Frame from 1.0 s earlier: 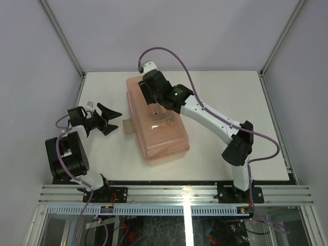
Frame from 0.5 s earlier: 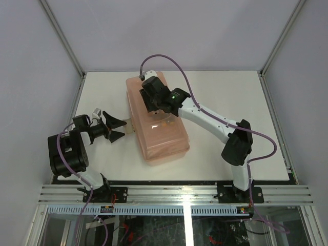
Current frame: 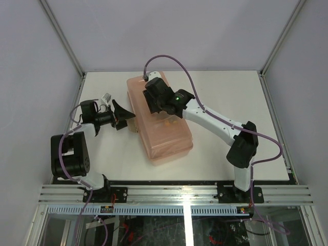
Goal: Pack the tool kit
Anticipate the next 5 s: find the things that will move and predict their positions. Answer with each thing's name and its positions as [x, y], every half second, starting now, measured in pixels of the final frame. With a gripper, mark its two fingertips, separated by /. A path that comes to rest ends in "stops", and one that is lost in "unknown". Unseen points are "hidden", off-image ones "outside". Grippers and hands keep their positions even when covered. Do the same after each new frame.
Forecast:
translucent pink tool box: [159, 117] [159, 117] [161, 117] [163, 117] [164, 116] [165, 116] [165, 116] [165, 116] [165, 116] [167, 115] [169, 114]
robot's left gripper: [133, 122]/[136, 114] [132, 121]/[135, 114] [135, 126]/[138, 119] [140, 124]/[142, 117] [141, 124]/[143, 118] [142, 122]/[144, 116] [141, 122]/[144, 115] [140, 121]/[144, 114] [139, 120]/[143, 113] [140, 120]/[142, 116] [143, 119]/[143, 119]
robot's right gripper: [151, 106]/[159, 103] [153, 108]/[160, 104] [153, 108]/[160, 105] [156, 108]/[163, 105] [157, 108]/[164, 104] [158, 107]/[165, 104] [158, 107]/[165, 104] [157, 107]/[165, 104] [157, 107]/[165, 103] [157, 107]/[165, 103] [161, 105]/[168, 102]

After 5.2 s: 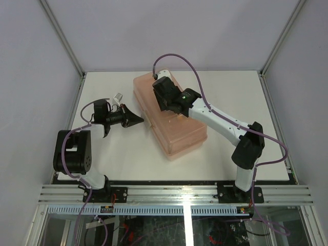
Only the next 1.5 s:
robot's left gripper: [145, 119]/[145, 119] [149, 120]/[149, 120] [147, 121]/[150, 118] [133, 101]/[144, 105]
robot's right gripper: [162, 104]/[170, 101] [164, 103]/[171, 100] [165, 103]/[174, 99] [177, 87]/[197, 84]

